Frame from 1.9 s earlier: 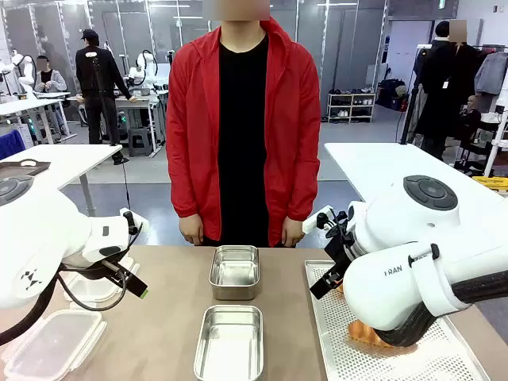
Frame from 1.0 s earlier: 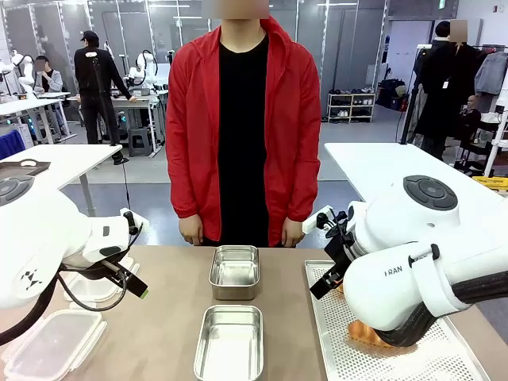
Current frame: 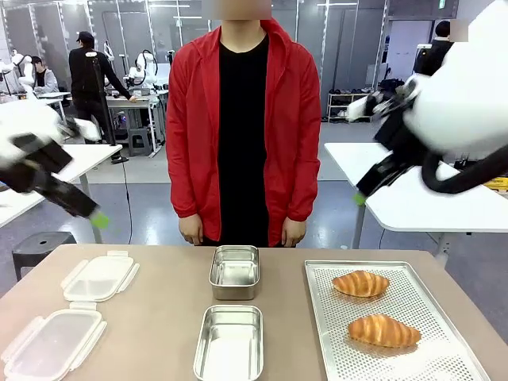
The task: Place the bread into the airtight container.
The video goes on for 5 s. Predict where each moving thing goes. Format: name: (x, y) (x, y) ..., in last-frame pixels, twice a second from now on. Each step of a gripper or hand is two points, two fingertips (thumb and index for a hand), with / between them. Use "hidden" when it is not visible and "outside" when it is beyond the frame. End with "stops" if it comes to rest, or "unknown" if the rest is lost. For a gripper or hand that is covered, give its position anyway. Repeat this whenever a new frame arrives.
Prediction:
robot's left gripper: (117, 234)/(94, 221) outside outside stops
robot's right gripper: (378, 189)/(350, 205) (476, 167)/(461, 183) outside outside outside (431, 222)/(443, 257) (410, 259)/(422, 295) (399, 278)/(409, 311) (393, 295)/(401, 328) (391, 309)/(398, 341) (388, 318)/(393, 350)

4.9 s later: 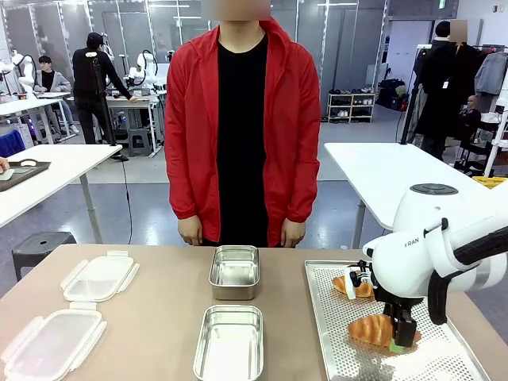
large croissant: (384, 331) (384, 332) (384, 327) (372, 307) (328, 291) (256, 314) (236, 321) (236, 319) (237, 320) (240, 330) (234, 338)
robot's right gripper: (389, 317)/(395, 349) (385, 324)/(387, 347) (384, 325)/(386, 341) (383, 303)/(385, 320) (338, 283)/(338, 301) (269, 303)/(264, 323) (246, 312)/(240, 332) (246, 310)/(240, 331) (252, 310)/(241, 328) (251, 322)/(229, 327) (249, 341)/(227, 345)

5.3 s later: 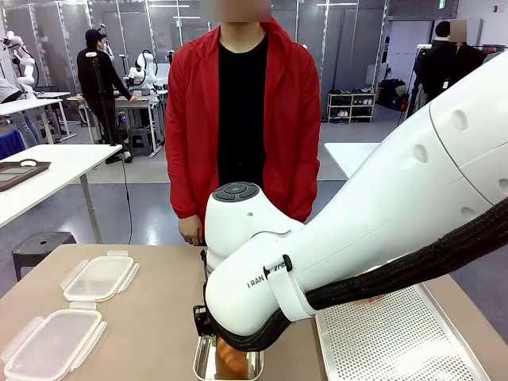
clear plastic lid: (54, 345) (54, 345) (54, 345) (54, 345) (54, 345) (54, 345) (66, 342) (127, 327) (188, 312) (226, 314) (231, 341)
hand on the left: (202, 240)/(197, 245) (202, 240)/(197, 245) (202, 240)/(197, 245) (202, 240)/(197, 245) (203, 240)/(198, 245) (198, 237)/(193, 241) (173, 233)/(168, 238) (179, 252)/(171, 259) (184, 271)/(174, 281) (192, 294)/(179, 308) (205, 324)/(187, 342)
hand on the right: outside outside outside outside outside outside (274, 235)/(283, 243) (267, 256)/(276, 271) (260, 278)/(270, 299) (257, 301)/(269, 324) (259, 329)/(275, 345)
robot's right gripper: (252, 336)/(211, 343) (249, 333)/(212, 338) (249, 333)/(212, 338) (249, 333)/(212, 338) (248, 333)/(213, 339) (262, 303)/(233, 311) (322, 235)/(295, 242) (407, 164)/(390, 164) (480, 155)/(443, 149) (504, 148)/(464, 150) outside/(480, 158)

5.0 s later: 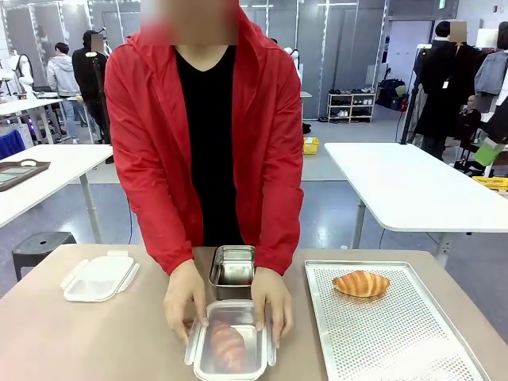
hand on the left: (205, 324)/(187, 342) (202, 325)/(187, 342) (207, 331)/(195, 356) (212, 338)/(199, 370) (220, 355)/(224, 379) (218, 341)/(221, 370) (196, 286)/(199, 304) (187, 250)/(189, 257) (195, 240)/(196, 246) (204, 229)/(202, 235) (195, 229)/(192, 235)
hand on the right: (259, 329)/(275, 345) (256, 327)/(271, 345) (242, 316)/(252, 340) (217, 298)/(223, 328) (225, 303)/(222, 329) (222, 300)/(221, 328) (283, 259)/(280, 275) (322, 234)/(318, 240) (318, 234)/(315, 240) (314, 234)/(313, 240) (291, 235)/(292, 241)
robot's right gripper: outside/(480, 158) outside/(480, 159) outside/(480, 159) outside/(480, 159) outside/(478, 159) (452, 151)/(432, 168) (401, 182)/(396, 205) (381, 220)/(382, 246) (373, 232)/(378, 256) (373, 231)/(379, 255) (360, 246)/(368, 270)

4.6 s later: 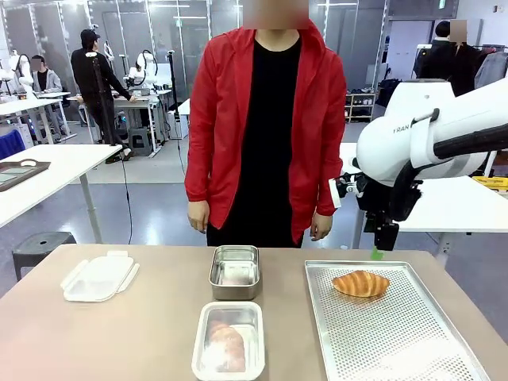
small croissant: (360, 283) (360, 283) (360, 283) (360, 283) (360, 283) (362, 276) (364, 261) (330, 239) (284, 245) (239, 252) (229, 253)
hand on the left: (206, 227)/(203, 233) (193, 229)/(190, 236) (187, 234)/(184, 240) (191, 239)/(188, 245) (195, 239)/(192, 245) (201, 239)/(197, 244) (204, 238)/(201, 244) (202, 239)/(199, 244) (200, 239)/(197, 244) stops
hand on the right: (313, 234)/(313, 240) (286, 235)/(287, 241) (270, 237)/(272, 242) (274, 239)/(277, 245) (280, 241)/(283, 247) (284, 241)/(288, 247) (287, 241)/(291, 247) (285, 241)/(288, 247) (283, 241)/(286, 247) stops
robot's right gripper: (370, 233)/(376, 257) (359, 247)/(368, 271) (358, 254)/(365, 277) (359, 264)/(366, 287) (359, 275)/(364, 295) (361, 281)/(364, 291) (365, 265)/(366, 272) (336, 241)/(335, 248) (272, 246)/(270, 254) (235, 254)/(231, 261) (233, 253)/(229, 261)

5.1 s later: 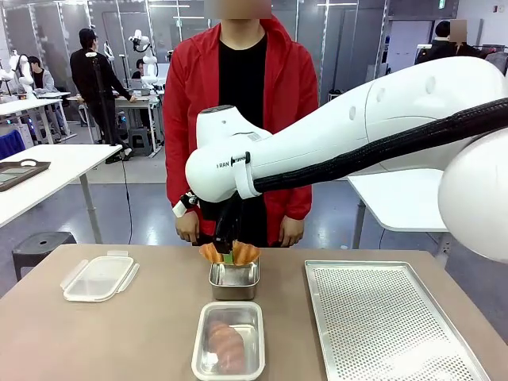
small croissant: (229, 253) (235, 255) (240, 256) (239, 265) (234, 273) (228, 273) stops
hand on the left: (198, 238)/(194, 243) (198, 238)/(195, 243) (199, 238)/(196, 244) (199, 239)/(196, 244) (199, 239)/(195, 244) (197, 240)/(194, 244) (196, 240)/(193, 244) (196, 239)/(192, 244) (194, 239)/(191, 244) (177, 242)/(168, 247) (148, 248)/(127, 252)
hand on the right: (280, 240)/(284, 246) (281, 240)/(284, 246) (281, 240)/(285, 246) (281, 241)/(285, 246) (280, 241)/(284, 247) (278, 241)/(282, 247) (277, 240)/(281, 245) (276, 239)/(280, 245) (275, 238)/(279, 244) (269, 234)/(271, 240) (256, 229)/(256, 237)
robot's right gripper: (233, 253)/(229, 261) (236, 256)/(227, 261) (249, 253)/(237, 254) (250, 254)/(219, 256) (251, 255)/(220, 257) (251, 256)/(220, 258) (250, 255)/(219, 257) (250, 255)/(219, 257) (264, 234)/(232, 236) (332, 194)/(298, 191) (437, 171)/(399, 168)

